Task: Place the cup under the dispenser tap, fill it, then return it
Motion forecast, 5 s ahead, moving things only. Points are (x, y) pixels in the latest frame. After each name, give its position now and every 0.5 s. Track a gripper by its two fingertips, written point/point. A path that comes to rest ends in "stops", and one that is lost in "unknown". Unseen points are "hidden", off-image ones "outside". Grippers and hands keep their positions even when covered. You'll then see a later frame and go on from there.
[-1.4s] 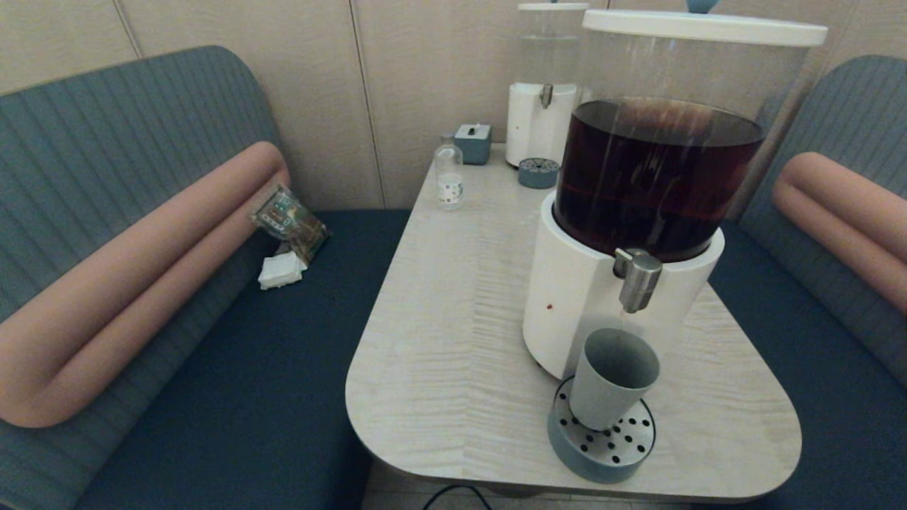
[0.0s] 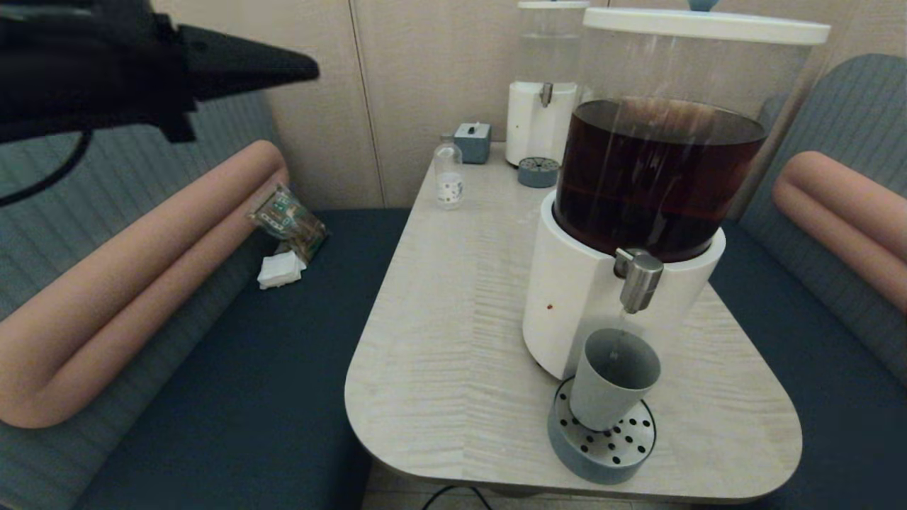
robot's left gripper: (308, 59)/(308, 57) (430, 167)/(431, 167) (466, 235)/(467, 237) (518, 261)/(518, 263) (563, 264)/(564, 265) (588, 281)/(590, 282) (600, 271)/(601, 272) (610, 261)/(611, 263) (617, 250)/(618, 251) (622, 240)/(624, 241) (622, 245)/(623, 246)

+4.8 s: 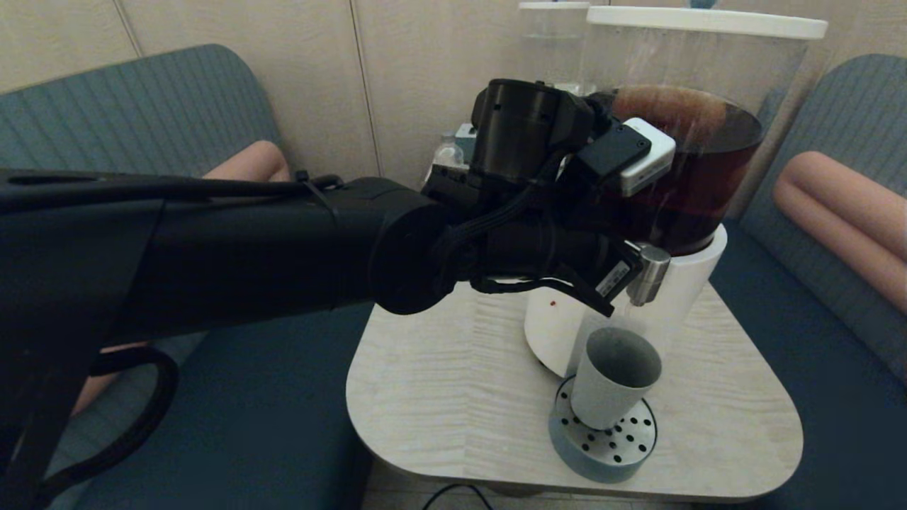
robot's left gripper: (624, 239)/(625, 240) (617, 254)/(618, 256) (589, 280)/(590, 281) (554, 272)/(555, 273) (521, 255)/(522, 257) (551, 253)/(551, 255) (570, 264)/(571, 265) (592, 257)/(593, 258) (605, 256)/(606, 258) (617, 253)/(618, 255) (627, 255)/(628, 257)

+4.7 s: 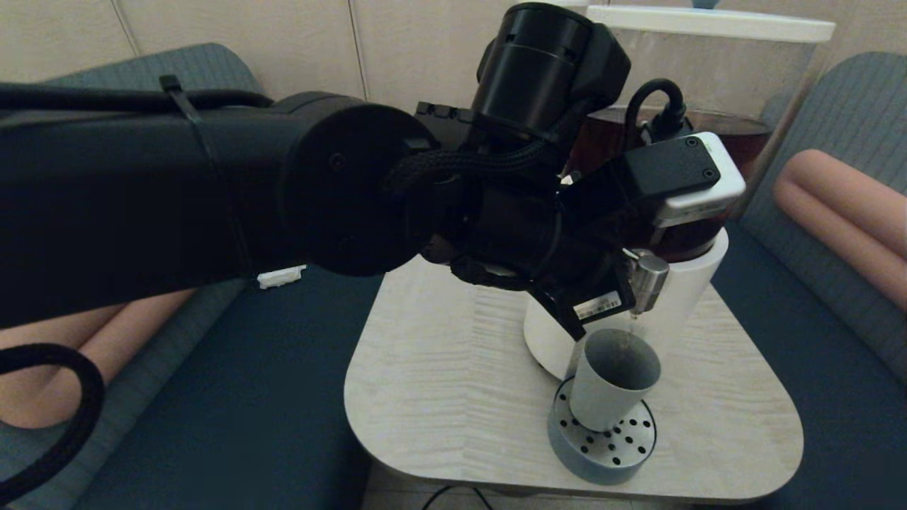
robot's left gripper: (623, 255)/(624, 257) (627, 256)/(628, 258) (634, 244)/(634, 246) (639, 250)/(640, 252) (639, 254)/(640, 255) (632, 261)/(632, 262) (552, 229)/(552, 230) (438, 190)/(439, 191) (435, 227)/(436, 228) (457, 272)/(485, 302) (474, 348)/(500, 414)

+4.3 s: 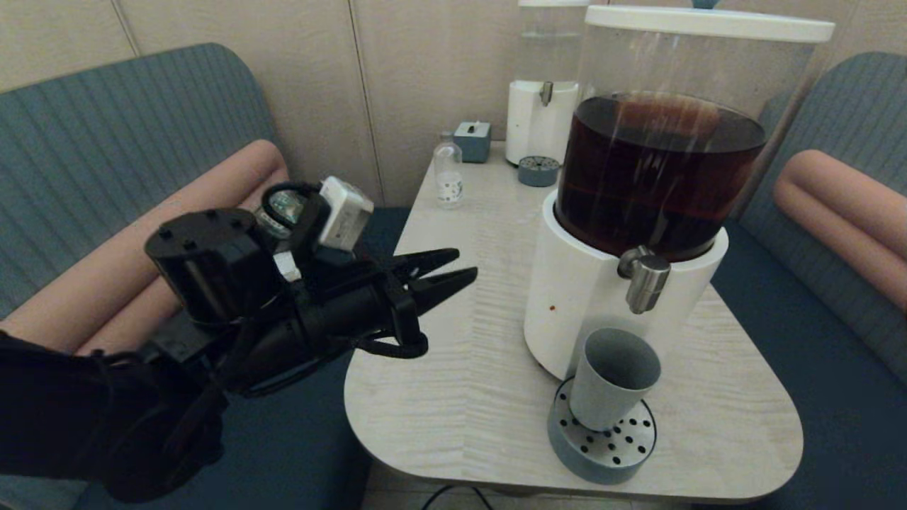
robot's left gripper: (454, 249)/(470, 263) (462, 324)/(491, 375) (501, 330)/(530, 398) (554, 335)/(586, 406) (561, 348)/(594, 418) (573, 354)/(606, 427) (589, 366)/(623, 445) (594, 368)/(629, 448) (596, 360)/(633, 435) (599, 357)/(636, 429) (603, 349)/(641, 419)

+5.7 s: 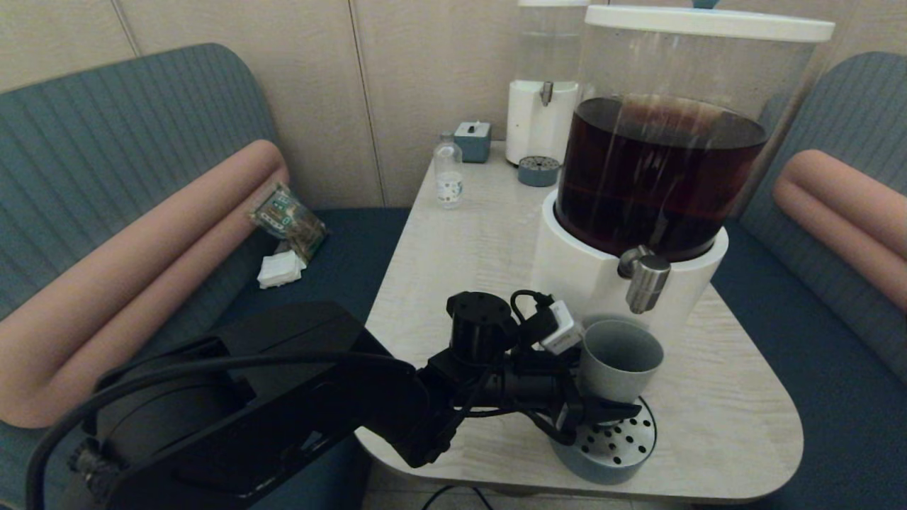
grey cup: (616, 370) (603, 379) (519, 340) (398, 273) (390, 265) (398, 291) (399, 294) stops
robot's left gripper: (610, 357)/(634, 399) (598, 364)/(621, 407) (517, 331)/(538, 367) (398, 261)/(419, 282) (394, 260)/(414, 277) (402, 287)/(420, 304) (401, 288)/(423, 308) (397, 286)/(424, 311) (381, 302)/(411, 330) (351, 305)/(384, 333) (292, 261)/(304, 270)

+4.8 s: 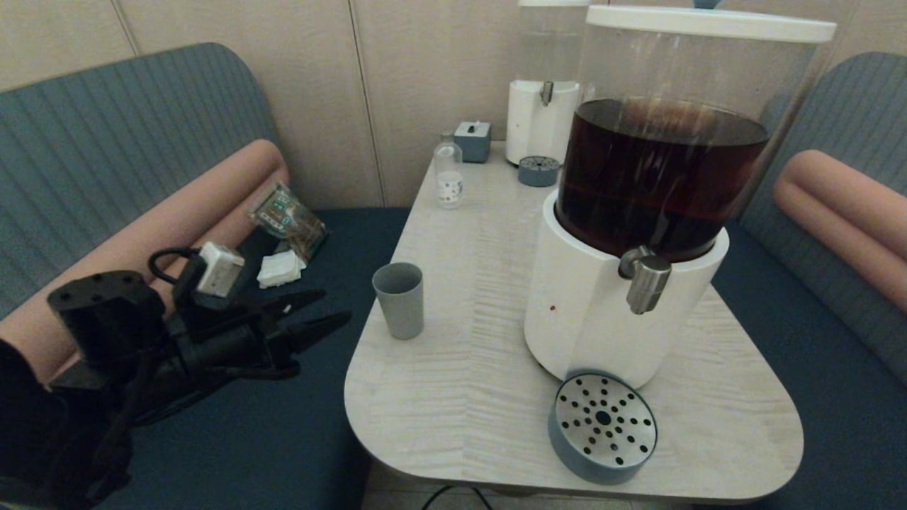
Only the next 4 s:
robot's left gripper: (321, 289)/(345, 308) (199, 199)/(200, 200) outside outside outside outside stops

